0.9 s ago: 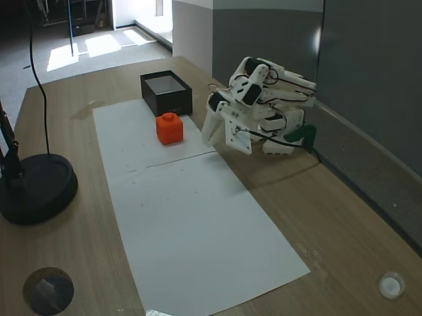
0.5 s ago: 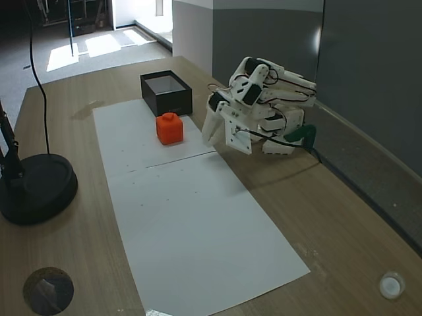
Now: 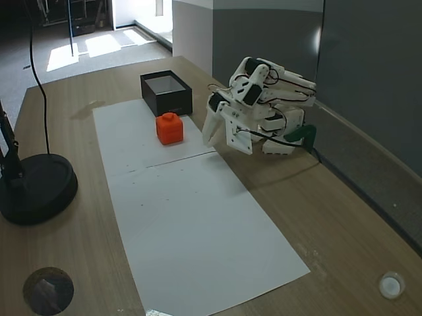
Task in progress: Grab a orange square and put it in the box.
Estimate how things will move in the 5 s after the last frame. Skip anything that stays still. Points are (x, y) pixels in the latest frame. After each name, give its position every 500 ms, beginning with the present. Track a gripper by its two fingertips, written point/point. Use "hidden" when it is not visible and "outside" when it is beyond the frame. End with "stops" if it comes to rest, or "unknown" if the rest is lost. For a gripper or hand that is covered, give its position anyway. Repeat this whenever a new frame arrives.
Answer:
orange block: (169, 129) (169, 129) (169, 129) (169, 129) (169, 129) (171, 129) (168, 109) (171, 23) (167, 73) (164, 88) (163, 97)
white robot gripper: (204, 142)/(209, 145) (179, 99)/(190, 113) (164, 76)/(186, 99) (156, 94)/(187, 108) (153, 111)/(184, 121) (157, 123)/(183, 129) (156, 112)/(179, 111) (162, 21)/(179, 28) (156, 71)/(175, 76) (148, 60)/(166, 66) (164, 49)/(176, 55)

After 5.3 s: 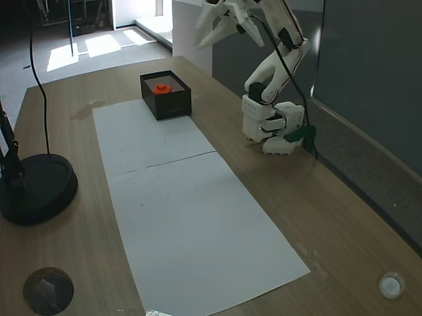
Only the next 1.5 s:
white robot gripper: (195, 43)/(200, 48) (201, 37)/(205, 43) (206, 45)/(209, 51) (203, 113)/(208, 117)

